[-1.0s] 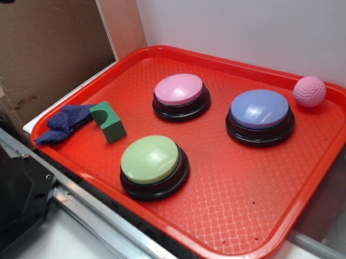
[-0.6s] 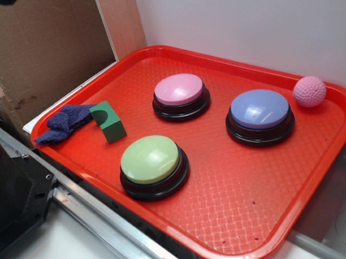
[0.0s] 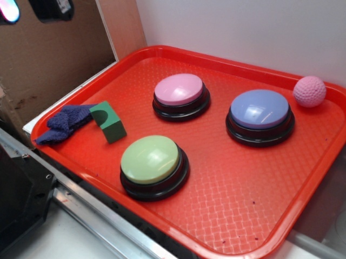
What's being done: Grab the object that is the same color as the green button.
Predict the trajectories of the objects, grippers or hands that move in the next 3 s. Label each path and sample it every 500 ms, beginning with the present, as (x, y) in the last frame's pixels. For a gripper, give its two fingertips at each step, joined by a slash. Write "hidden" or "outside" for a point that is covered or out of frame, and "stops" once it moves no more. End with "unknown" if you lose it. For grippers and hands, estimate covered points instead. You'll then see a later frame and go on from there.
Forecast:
green notched wooden block: (108, 122) (108, 122) (108, 122) (108, 122) (110, 123) (99, 105) (82, 60)
robot's right gripper: (16, 21)/(58, 18) (53, 67)/(96, 55) (78, 101)/(118, 90) (95, 124)/(134, 114) (104, 131)/(136, 124) (103, 119)/(125, 115) (90, 67)/(110, 67)

